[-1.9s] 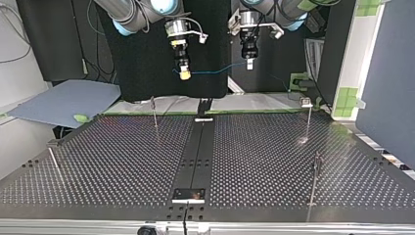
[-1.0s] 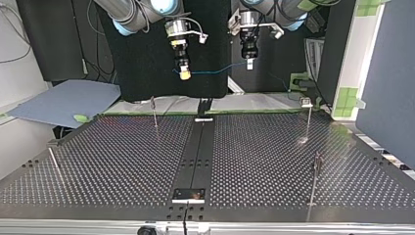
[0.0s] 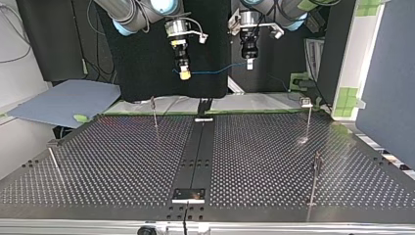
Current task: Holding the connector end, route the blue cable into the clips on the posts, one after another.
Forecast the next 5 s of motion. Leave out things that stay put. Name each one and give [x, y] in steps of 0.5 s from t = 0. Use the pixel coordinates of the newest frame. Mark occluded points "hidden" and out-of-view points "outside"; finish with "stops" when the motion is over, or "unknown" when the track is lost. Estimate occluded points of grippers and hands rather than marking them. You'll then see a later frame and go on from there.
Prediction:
robot's left gripper: [250, 68] [250, 68] [250, 68] [250, 68] [250, 68] [250, 68] [250, 68] [250, 68] [253, 69] [261, 68] [260, 64]

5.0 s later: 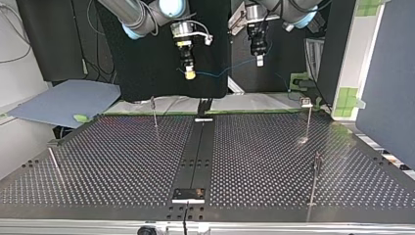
blue cable with connector: [239, 65] [245, 75] [251, 95] [259, 113] [270, 125] [281, 134] [289, 141] [294, 143] [295, 137] [297, 137] [297, 140]
robot's left gripper: [260, 64] [268, 65] [277, 79] [287, 94] [301, 112] [317, 128] [339, 143] [343, 150] [335, 153] [340, 160] [344, 167]
robot's right gripper: [190, 74] [197, 80] [205, 94] [206, 104] [213, 114] [223, 123] [229, 132] [235, 133] [240, 127] [242, 133] [240, 138]

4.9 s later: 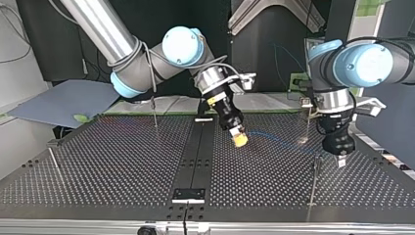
blue cable with connector: [298, 140] [296, 142] [296, 143] [295, 148] [294, 151] [293, 151] [293, 149] [294, 146] [294, 144] stops
robot's left gripper: [342, 164] [342, 171] [344, 180] [344, 193] [341, 192] [340, 184] [342, 187] [338, 168] [327, 141] [328, 141] [330, 140]
robot's right gripper: [241, 137] [237, 141] [234, 147] [231, 156] [226, 163] stops

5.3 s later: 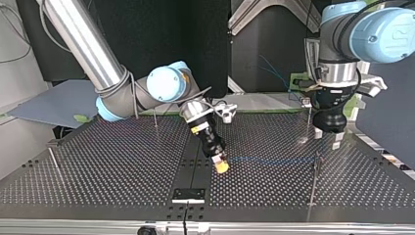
robot's left gripper: [328, 141] [326, 142] [324, 142] [321, 143] [302, 154] [294, 166] [287, 168] [289, 173] [291, 177] [293, 178] [295, 178]

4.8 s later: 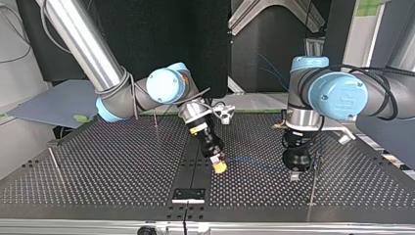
blue cable with connector: [294, 145] [292, 143] [288, 141] [283, 138] [278, 136] [276, 133] [272, 130] [267, 127] [264, 125] [263, 124] [260, 123]
robot's left gripper: [295, 178] [284, 172] [265, 160] [245, 146] [227, 135] [220, 121] [210, 111] [204, 99] [199, 89] [193, 87] [191, 85]
robot's right gripper: [221, 164] [219, 161] [212, 149] [199, 140] [187, 124] [182, 117] [176, 104] [169, 96] [162, 86] [161, 82] [155, 81]

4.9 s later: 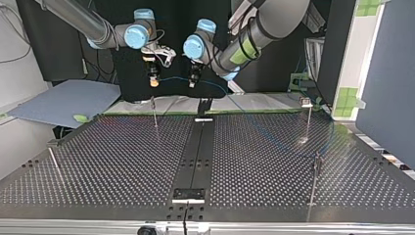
blue cable with connector: [261, 123] [257, 122] [254, 121] [253, 121] [251, 122] [250, 123] [250, 124] [252, 126] stops
robot's left gripper: [192, 86] [183, 82] [174, 87] [167, 89] [167, 91] [168, 94] [166, 95] [165, 97] [162, 100] stops
robot's right gripper: [156, 80] [151, 86] [144, 84] [141, 86] [136, 91] [135, 91] [134, 97] [132, 97] [132, 100] [131, 104] [130, 105]

